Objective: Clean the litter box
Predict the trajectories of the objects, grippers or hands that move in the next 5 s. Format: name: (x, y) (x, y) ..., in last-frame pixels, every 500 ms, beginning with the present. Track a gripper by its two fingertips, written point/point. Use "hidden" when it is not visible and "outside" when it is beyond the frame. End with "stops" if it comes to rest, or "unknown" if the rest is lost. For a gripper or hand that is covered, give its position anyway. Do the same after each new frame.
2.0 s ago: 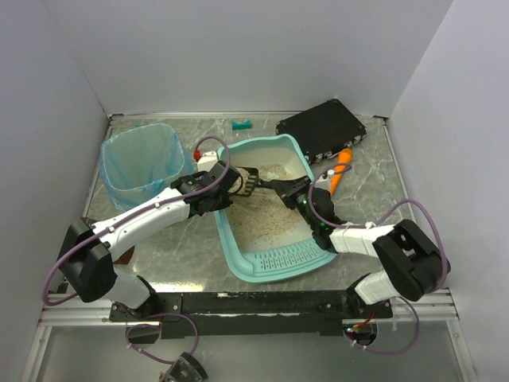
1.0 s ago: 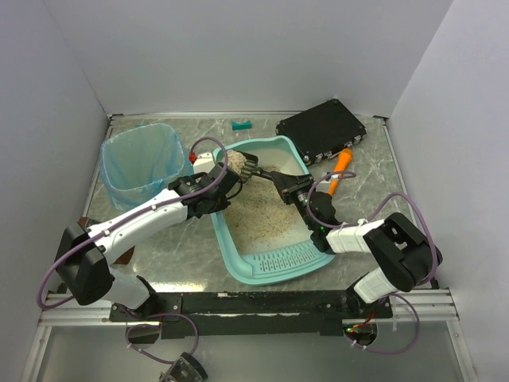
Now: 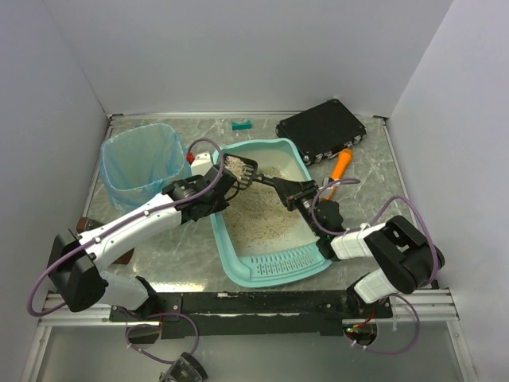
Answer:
teal litter box: (267, 213) (268, 213) (269, 214) (270, 214) (270, 214) (268, 214) (266, 215) (254, 219) (254, 220) (256, 213) (258, 207)
black slotted scoop: (250, 174) (252, 171) (253, 169) (252, 169) (250, 165) (249, 164) (247, 169) (258, 166) (267, 173) (271, 183) (274, 189)
beige litter clumps: (235, 166) (236, 165) (236, 164) (235, 165) (235, 160) (234, 160) (232, 166) (248, 163) (257, 173) (258, 184) (260, 191)
robot's left gripper: (215, 201)/(218, 200) (216, 201)/(220, 200) (217, 202)/(221, 201) (217, 204)/(221, 202) (215, 207)/(219, 206) (215, 208)/(218, 206) (211, 210)/(215, 209) (199, 214)/(203, 213) (199, 213)/(203, 212) (208, 199)/(213, 199) (215, 180)/(219, 181)
robot's right gripper: (275, 177)/(275, 179) (278, 175)/(278, 177) (281, 175)/(280, 177) (281, 174)/(280, 176) (280, 170)/(279, 172) (279, 169)/(277, 171) (276, 173)/(275, 175) (285, 170)/(284, 172) (296, 178)/(296, 179) (297, 188)/(297, 190) (300, 186)/(301, 188)

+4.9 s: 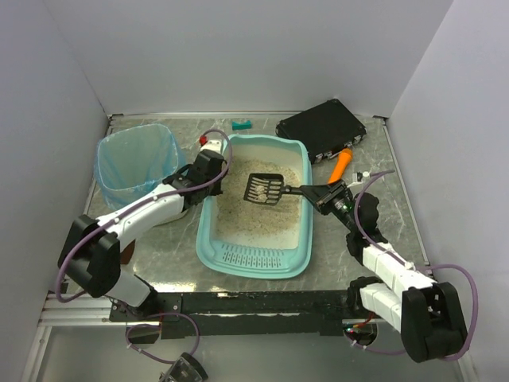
black slotted scoop: (274, 189) (275, 186) (275, 183) (275, 180) (272, 178) (271, 174) (271, 169) (239, 154) (189, 131) (157, 146) (141, 141)
beige litter clumps: (260, 191) (260, 188) (260, 186) (258, 181) (255, 177) (255, 173) (258, 169) (226, 158) (174, 138) (147, 157) (132, 158)
robot's left gripper: (213, 183)/(217, 184) (216, 149)/(243, 150) (208, 178)/(234, 178) (197, 197)/(221, 193) (193, 200)/(217, 194) (194, 205)/(217, 198) (190, 205)/(214, 198) (187, 209)/(210, 200) (184, 210)/(207, 201) stops
robot's right gripper: (301, 186)/(301, 188) (304, 179)/(305, 181) (303, 180)/(303, 181) (302, 177)/(303, 179) (300, 173)/(300, 175) (304, 177)/(303, 180) (302, 168)/(302, 170) (273, 151)/(274, 153) (220, 119)/(221, 121) (175, 133)/(177, 133) (157, 128)/(159, 126)

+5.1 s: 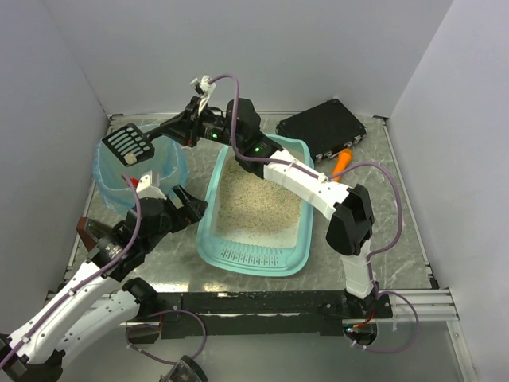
teal litter box: (258, 205) (258, 205) (258, 205) (258, 205) (258, 205) (258, 205) (259, 204) (262, 201) (266, 196) (266, 201) (267, 206)
black slotted scoop: (139, 140) (139, 148) (143, 136) (210, 119) (270, 159) (266, 167) (263, 172) (261, 174) (256, 167) (253, 172) (254, 180)
robot's left gripper: (183, 212)/(206, 202) (183, 212)/(205, 202) (183, 214)/(205, 204) (186, 214)/(207, 205) (198, 198)/(223, 192) (204, 191)/(225, 189) (208, 196)/(216, 196) (212, 197)/(216, 198) (223, 178)/(227, 180) (222, 180)/(226, 181) (218, 195)/(223, 195)
robot's right gripper: (157, 130)/(158, 127) (155, 141)/(156, 137) (166, 131)/(168, 127) (230, 109)/(232, 109) (290, 151)/(293, 152) (278, 164)/(281, 166) (279, 163)/(282, 165) (277, 166)/(279, 167) (269, 160)/(271, 162) (271, 168)/(272, 170) (272, 179)/(274, 180)

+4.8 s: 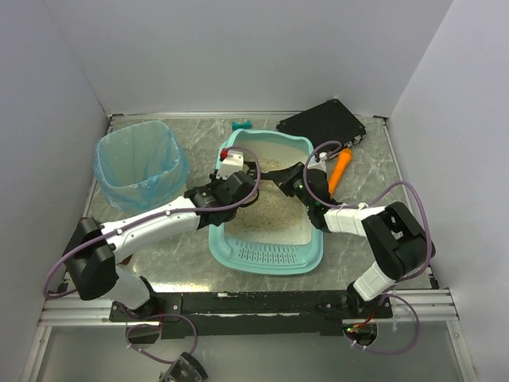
black slotted scoop: (251, 175) (257, 185) (255, 188) (253, 183) (253, 182) (254, 185) (253, 188) (256, 187) (259, 182) (260, 179) (259, 177)
robot's left gripper: (219, 190)/(223, 190) (219, 196)/(224, 197) (218, 196)/(222, 197) (220, 186)/(224, 187) (223, 181)/(228, 183) (222, 185)/(226, 186) (222, 186)/(227, 186) (224, 185)/(229, 186) (228, 184)/(232, 184) (231, 179)/(236, 180) (231, 178)/(236, 179)
robot's right gripper: (270, 173)/(272, 175) (274, 184)/(276, 185) (275, 182)/(278, 183) (268, 179)/(270, 181) (273, 177)/(274, 179) (272, 184)/(273, 186) (274, 185)/(275, 188) (279, 185)/(279, 187) (281, 182)/(282, 185) (284, 178)/(285, 180) (285, 173)/(285, 176)

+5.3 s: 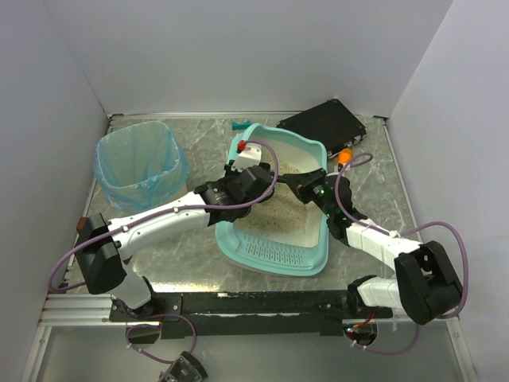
teal litter box: (275, 200) (274, 202) (270, 204) (254, 211) stops
black slotted scoop: (259, 177) (270, 168) (278, 167) (274, 185) (269, 183) (277, 177) (276, 181) (277, 181) (275, 179) (273, 176) (265, 167)
beige litter clumps: hidden (256, 162) (262, 162) (257, 183) (252, 182) (263, 177) (261, 183) (262, 186) (261, 186) (258, 182) (248, 171)
robot's left gripper: (231, 178)/(236, 179) (227, 185)/(231, 186) (218, 193)/(222, 193) (204, 203)/(208, 203) (205, 198)/(210, 198) (204, 186)/(223, 183) (197, 184)/(225, 180) (195, 191)/(222, 187) (189, 187)/(217, 184) (190, 184)/(219, 181) (186, 200)/(213, 195)
robot's right gripper: (285, 175)/(286, 177) (290, 170)/(291, 172) (305, 170)/(306, 173) (302, 185)/(302, 188) (295, 183)/(295, 186) (305, 179)/(305, 181) (300, 181)/(300, 183) (303, 173)/(303, 175) (302, 168)/(303, 170) (300, 167)/(301, 169) (292, 160)/(293, 162)

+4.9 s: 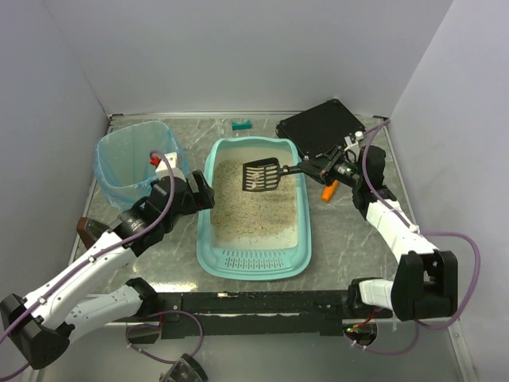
black slotted scoop: (272, 174) (240, 145) (185, 134) (149, 145) (156, 132) (200, 135) (254, 160) (270, 190) (269, 198) (268, 202) (268, 204)
beige litter clumps: (255, 177) (222, 150) (168, 144) (140, 166) hidden hidden hidden hidden hidden hidden hidden
robot's left gripper: (185, 196)/(212, 191) (183, 209)/(207, 202) (179, 214)/(201, 205) (179, 216)/(200, 207) (185, 214)/(207, 206) (185, 213)/(208, 205) (185, 207)/(208, 198) (182, 207)/(207, 197) (186, 210)/(212, 201) (189, 213)/(214, 207) (198, 217)/(211, 215)
robot's right gripper: (298, 164)/(298, 166) (271, 137)/(272, 139) (206, 120)/(208, 123) (157, 139)/(160, 137) (167, 121)/(170, 119) (229, 109)/(231, 109) (286, 151)/(289, 151) (288, 178)/(291, 179) (282, 188)/(285, 188) stops

